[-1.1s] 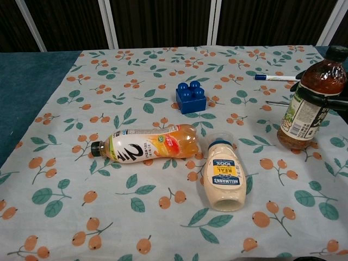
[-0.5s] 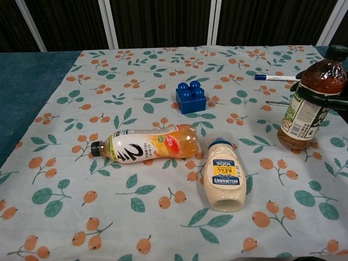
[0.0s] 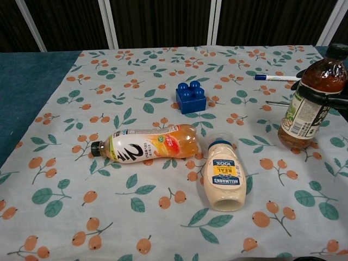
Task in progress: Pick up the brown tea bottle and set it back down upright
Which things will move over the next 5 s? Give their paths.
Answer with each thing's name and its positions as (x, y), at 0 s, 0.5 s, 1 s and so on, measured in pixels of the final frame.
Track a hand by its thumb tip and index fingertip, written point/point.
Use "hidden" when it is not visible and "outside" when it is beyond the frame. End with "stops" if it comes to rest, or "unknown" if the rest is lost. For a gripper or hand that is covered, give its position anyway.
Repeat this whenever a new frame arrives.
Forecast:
brown tea bottle: (313, 100) (311, 88) (303, 32) (304, 9) (315, 25) (319, 35) hidden hidden (334, 3) (322, 53) (298, 77)
five-fingered robot hand: (300, 89)/(298, 75) (297, 78)/(294, 64) outside outside (302, 10)/(300, 2) (298, 48)/(297, 13) outside outside outside (307, 39)/(300, 37) (275, 75)/(274, 57)

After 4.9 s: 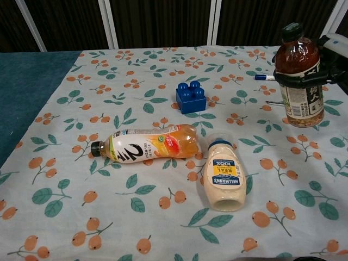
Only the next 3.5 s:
brown tea bottle: (300, 78) (293, 74) (291, 73) (285, 90) (284, 97) (292, 100) stops
five-fingered robot hand: (276, 77)/(275, 57) (273, 69)/(273, 54) (273, 63)/(276, 50) (267, 80)/(269, 64) (273, 86)/(279, 54) (302, 75)/(314, 27) outside outside

